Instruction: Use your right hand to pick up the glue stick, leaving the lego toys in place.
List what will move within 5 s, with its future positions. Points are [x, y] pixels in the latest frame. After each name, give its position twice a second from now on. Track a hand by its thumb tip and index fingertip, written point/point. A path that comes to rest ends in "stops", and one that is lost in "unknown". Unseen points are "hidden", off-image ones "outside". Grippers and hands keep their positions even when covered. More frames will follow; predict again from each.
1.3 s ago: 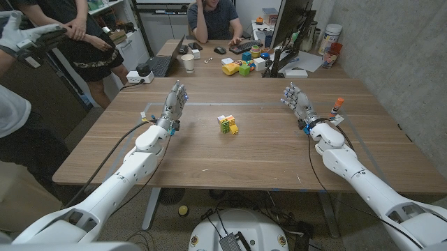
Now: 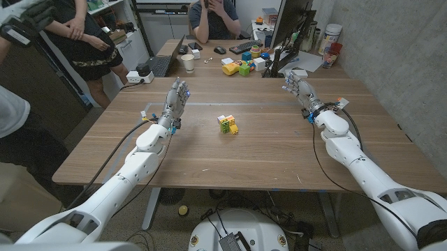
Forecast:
right robot hand: [290, 70]/[286, 75] [295, 62]/[296, 62] [301, 53]/[306, 49] [306, 44]/[316, 36] [312, 41]/[327, 29] [318, 42]/[330, 26] [325, 48]/[341, 28] [333, 59]/[347, 41] [335, 65]/[347, 53] [334, 69]/[347, 61] [333, 73]/[346, 69]
gloved human hand: [21, 4]/[50, 1] outside outside outside outside outside [64, 16]/[53, 1] [66, 25]/[73, 4] [67, 30]/[79, 8] [68, 36]/[85, 18] [70, 42]/[93, 31]
seated person's left-side hand: [205, 5]/[205, 0] [205, 4]/[204, 0] [205, 3]/[204, 0] [205, 3]/[204, 0] [204, 2]/[203, 0] [196, 3]/[195, 0] [192, 3]/[192, 0] [193, 2]/[194, 0] [196, 3]/[195, 0] stops
seated person's right-side hand: [209, 7]/[210, 1] outside outside outside outside outside [235, 40]/[239, 40] stops

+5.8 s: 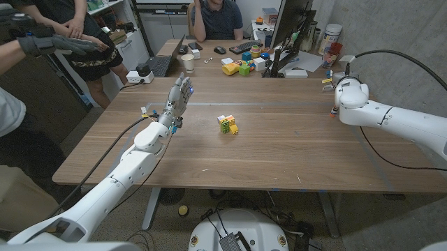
orange and white glue stick: [336, 107] [336, 107] [336, 107] [336, 107] [337, 108] [341, 108] [340, 107] [341, 103] [341, 97] [340, 90] [340, 82]
right robot hand: [324, 89]/[342, 84] [323, 97]/[340, 94] [325, 101]/[339, 99] [329, 104]/[340, 102] [334, 104]/[342, 103] [335, 105]/[343, 103] [335, 104]/[342, 102] [335, 100]/[343, 99] [335, 94]/[343, 92] [334, 88]/[343, 85] [333, 81]/[342, 77]
gloved human hand: [71, 52]/[98, 46] [73, 57]/[101, 53] [75, 62]/[101, 59] [79, 68]/[98, 66] [79, 70]/[95, 70] [77, 69]/[91, 71] [75, 64]/[89, 66] [72, 58]/[85, 60] [65, 51]/[80, 52] [58, 41]/[74, 41] [50, 31]/[68, 31]

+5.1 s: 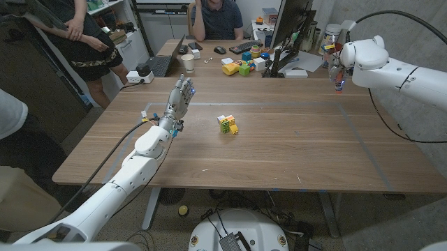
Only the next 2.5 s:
orange and white glue stick: [340, 81] [339, 72] [338, 63] [338, 54] [338, 46] [339, 43]
right robot hand: [333, 80]/[342, 76] [332, 72]/[341, 67] [331, 63]/[340, 58] [330, 55]/[340, 49] [331, 47]/[340, 42] [332, 44]/[342, 38]

